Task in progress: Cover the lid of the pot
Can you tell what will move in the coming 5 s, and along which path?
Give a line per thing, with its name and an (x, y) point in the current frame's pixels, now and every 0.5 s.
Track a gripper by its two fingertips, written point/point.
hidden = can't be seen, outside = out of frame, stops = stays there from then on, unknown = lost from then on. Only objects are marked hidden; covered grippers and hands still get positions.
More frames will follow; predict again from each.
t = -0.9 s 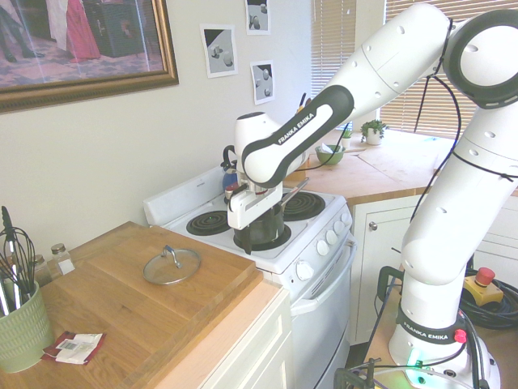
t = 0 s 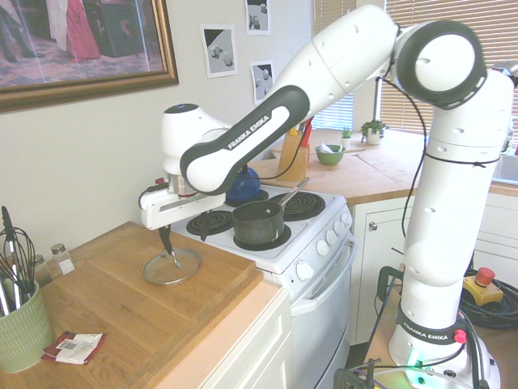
glass pot lid: (172, 266) (172, 266) (172, 266) (172, 266) (172, 266) (170, 256) (175, 228) (200, 194) (237, 186) (252, 196) (258, 204)
robot gripper: (170, 254)/(203, 241) (151, 258)/(184, 246) (150, 259)/(179, 247) (157, 260)/(179, 250) (163, 259)/(174, 254) (163, 248)/(171, 245) (168, 218)/(175, 217) (193, 183)/(200, 182) (232, 175)/(238, 175) (248, 185)/(253, 185) (254, 194)/(259, 194)

